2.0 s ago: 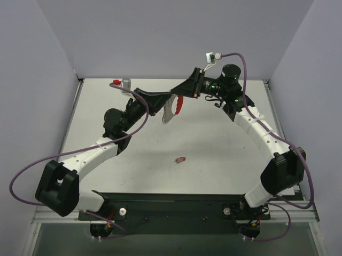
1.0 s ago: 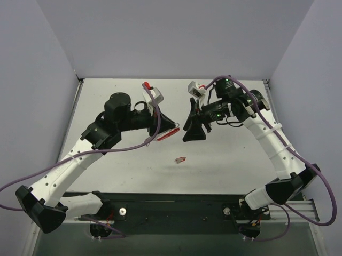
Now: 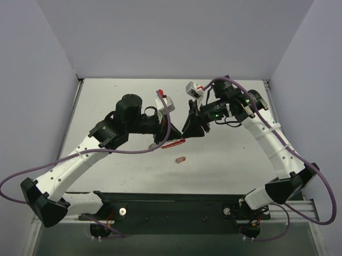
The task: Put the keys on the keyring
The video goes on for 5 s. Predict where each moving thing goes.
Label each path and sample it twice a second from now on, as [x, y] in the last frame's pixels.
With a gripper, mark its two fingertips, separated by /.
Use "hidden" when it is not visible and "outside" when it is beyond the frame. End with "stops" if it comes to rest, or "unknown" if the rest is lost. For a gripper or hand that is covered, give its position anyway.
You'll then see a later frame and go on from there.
red-handled metal keyring holder: [167, 143] [168, 145] [170, 134] [172, 124] [175, 117] [173, 123] [176, 121] [173, 120] [176, 117] [177, 120] [176, 121]
robot's left gripper: [181, 136]/[181, 136] [180, 133]/[181, 137] [175, 128]/[178, 135] [160, 103]/[165, 112] [173, 98]/[175, 105] [178, 100]/[179, 106] stops
robot's right gripper: [181, 134]/[181, 131] [180, 132]/[180, 132] [183, 110]/[183, 110] [178, 100]/[178, 100] stops

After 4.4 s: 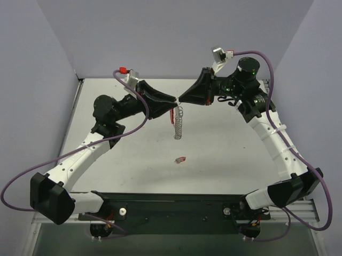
red-handled metal keyring holder: [177, 120] [176, 121] [176, 122] [177, 117] [157, 122] [144, 126] [138, 127] [134, 127] [135, 129] stops
robot's left gripper: [175, 99]/[176, 104] [177, 100]/[178, 104] [178, 102]/[178, 102] [177, 103]/[177, 103] [152, 111]/[152, 111] [136, 114]/[136, 114] [128, 114]/[128, 114] [129, 116]/[129, 116] [129, 119]/[129, 119] stops
robot's right gripper: [179, 98]/[179, 98] [179, 99]/[179, 99] [179, 99]/[179, 99] [187, 100]/[187, 91] [185, 130]/[193, 123] [184, 165]/[189, 156] [179, 165]/[181, 157] [175, 161]/[176, 156] [175, 161]/[176, 157] [175, 162]/[176, 158] [175, 157]/[175, 157]

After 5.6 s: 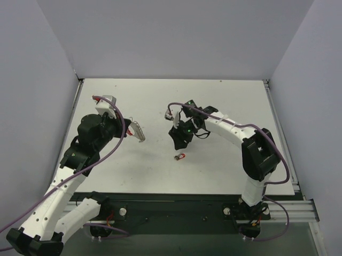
red-handled metal keyring holder: [136, 131] [135, 132] [136, 133] [134, 133] [133, 132] [131, 133] [131, 133] [131, 135] [144, 138] [159, 140] [175, 142]
key with red tag: [180, 157] hidden [175, 159] [174, 159] [174, 159] [174, 158] [177, 152] [176, 148] [177, 128] [177, 126] [177, 132]
robot's left gripper: [130, 120]/[130, 120] [129, 121]/[129, 121] [129, 121]/[129, 121] [129, 121]/[129, 121] [125, 121]/[125, 121] [124, 122]/[124, 122] [124, 122]/[124, 122] [127, 123]/[127, 123] [139, 125]/[139, 125] [163, 131]/[163, 131] [169, 131]/[169, 131]
robot's right gripper: [175, 148]/[178, 143] [175, 162]/[178, 154] [174, 156]/[175, 154] [173, 156]/[175, 150] [167, 159]/[170, 151] [167, 155]/[168, 153] [171, 149]/[171, 149] [173, 144]/[173, 144] [174, 115]/[174, 115] [173, 122]/[173, 122] [173, 125]/[173, 125]

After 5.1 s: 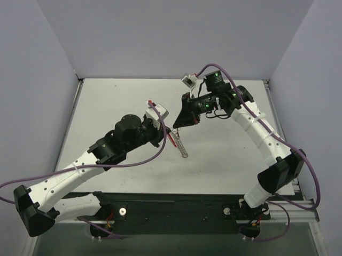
red-handled metal keyring holder: [178, 142] [171, 142] [172, 142] [173, 147] [176, 145] [178, 134] [180, 139] [180, 139] [178, 134] [181, 133] [182, 133]
key with red tag: [177, 133] [177, 134] [177, 134] [176, 133] [178, 134] [187, 129] [186, 130] [185, 130] [182, 126] [184, 129] [186, 130]
robot's left gripper: [170, 130]/[170, 130] [172, 130]/[172, 130] [173, 131]/[173, 131] [171, 131]/[171, 131] [172, 131]/[172, 131] [177, 123]/[177, 123] [178, 121]/[178, 121] [181, 123]/[181, 123] [174, 117]/[174, 117] [177, 120]/[177, 120] [179, 122]/[179, 122]
robot's right gripper: [172, 126]/[172, 126] [171, 127]/[171, 127] [171, 126]/[171, 126] [170, 125]/[170, 125] [170, 126]/[170, 126] [171, 125]/[171, 125] [184, 114]/[187, 109] [196, 104]/[195, 96] [184, 120]/[183, 114] [182, 122]/[181, 117] [182, 120]/[181, 118]

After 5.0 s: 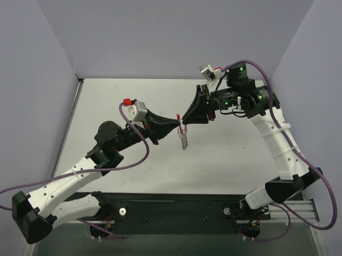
red-handled metal keyring holder: [182, 133] [182, 135] [183, 134] [183, 137] [185, 148] [189, 153] [191, 151] [192, 151] [192, 151] [189, 147] [189, 143]
key with red tag: [186, 130] [186, 129] [187, 130] [188, 132] [192, 141] [195, 146] [196, 146] [197, 145] [197, 144] [195, 142] [195, 139]
robot's left gripper: [179, 122]/[179, 122] [180, 121]/[180, 121] [180, 121]/[180, 121] [173, 119]/[178, 128] [180, 116]/[186, 133] [184, 130]/[188, 143] [189, 131]/[191, 142] [191, 134]/[193, 141] [192, 138]/[192, 138] [189, 136]/[189, 136] [190, 131]/[190, 131]
robot's right gripper: [182, 120]/[181, 118] [182, 120]/[181, 119] [181, 120]/[181, 120] [183, 122]/[183, 122] [186, 134]/[186, 134] [190, 139]/[190, 139] [190, 139]/[190, 139] [190, 137]/[190, 137] [192, 135]/[192, 135] [196, 131]/[195, 125] [194, 133]/[194, 125]

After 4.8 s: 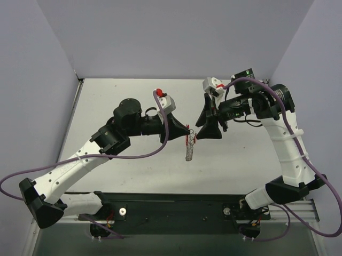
red-handled metal keyring holder: [189, 143] [190, 142] [189, 140] [189, 139] [191, 136] [193, 132] [197, 129] [195, 124] [190, 131] [187, 125] [202, 121]
key with red tag: [195, 139] [195, 138] [194, 137] [194, 134] [195, 131] [197, 128] [203, 127] [200, 124] [193, 127] [189, 124] [202, 118]
robot's left gripper: [190, 132]/[190, 132] [191, 130]/[191, 130] [190, 129]/[190, 129] [189, 126]/[189, 126] [189, 121]/[189, 121] [194, 116]/[194, 116] [201, 111]/[201, 111] [200, 111]/[200, 111] [191, 114]/[191, 114] [180, 115]/[180, 115] [197, 109]/[197, 109]
robot's right gripper: [195, 134]/[194, 124] [193, 129]/[193, 127] [192, 127]/[192, 127] [191, 126]/[191, 126] [192, 122]/[192, 122] [195, 120]/[195, 120] [198, 118]/[198, 118] [200, 127]/[201, 116] [201, 130]/[204, 107] [201, 131]/[204, 112] [202, 127]/[207, 110]

